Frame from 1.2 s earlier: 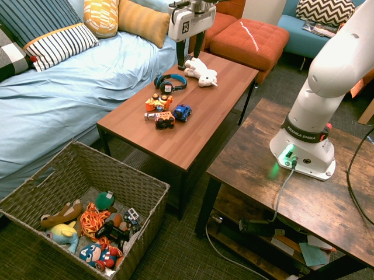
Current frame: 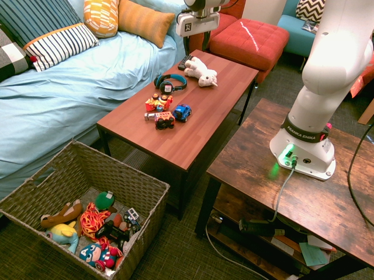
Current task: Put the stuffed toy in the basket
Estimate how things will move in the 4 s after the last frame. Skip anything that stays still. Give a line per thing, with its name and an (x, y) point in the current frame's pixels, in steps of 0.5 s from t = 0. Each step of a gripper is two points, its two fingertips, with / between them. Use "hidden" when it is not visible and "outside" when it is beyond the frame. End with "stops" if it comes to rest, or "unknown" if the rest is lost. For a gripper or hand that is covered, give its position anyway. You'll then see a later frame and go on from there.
white stuffed unicorn: (200, 72) (200, 72) (200, 72) (200, 72) (198, 69) (176, 46) (140, 32) (111, 74) (81, 117)
robot gripper: (187, 55)/(204, 51) (192, 72)/(208, 67) (195, 77)/(210, 73) (196, 80)/(210, 76) (195, 73)/(203, 71) (175, 47)/(183, 45) (140, 32)/(148, 28) (110, 76)/(117, 70) (79, 120)/(87, 112)

